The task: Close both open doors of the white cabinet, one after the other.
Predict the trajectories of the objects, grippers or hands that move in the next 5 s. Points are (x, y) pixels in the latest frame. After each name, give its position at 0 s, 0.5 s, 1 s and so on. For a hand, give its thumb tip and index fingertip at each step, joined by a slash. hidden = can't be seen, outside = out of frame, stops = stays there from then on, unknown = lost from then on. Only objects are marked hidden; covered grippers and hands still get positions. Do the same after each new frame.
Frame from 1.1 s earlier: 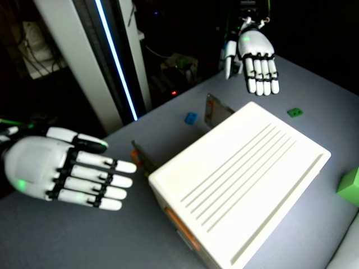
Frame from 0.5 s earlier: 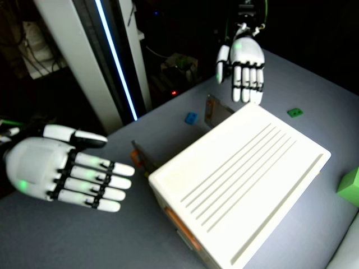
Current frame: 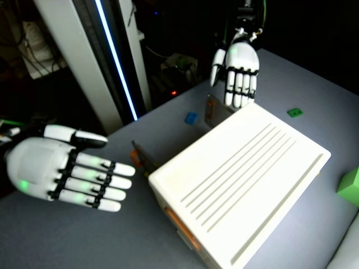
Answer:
translucent cabinet door with orange handle: (220, 117) (217, 119) (216, 120) (214, 123) hidden hidden hidden hidden hidden hidden hidden
translucent cabinet door with orange handle: (147, 164) (147, 164) (147, 164) (147, 164) (147, 164) (147, 164) (147, 164) (148, 164) (152, 161) (163, 157) (174, 157)
left robot hand: (107, 141)/(135, 171) (107, 141)/(135, 171) (108, 141)/(136, 171) (108, 141)/(136, 170) (108, 141)/(136, 170) (108, 137)/(138, 165) (110, 136)/(139, 163) (112, 134)/(142, 161) (118, 131)/(149, 155) (128, 126)/(160, 146) (137, 123)/(170, 141)
right robot hand: (212, 86)/(228, 105) (207, 89)/(220, 110) (204, 90)/(215, 112) (200, 92)/(211, 114) (200, 94)/(208, 115) (198, 92)/(205, 113) (207, 90)/(219, 111) (219, 87)/(237, 104) (229, 82)/(253, 95) (229, 80)/(256, 94) (229, 79)/(256, 93)

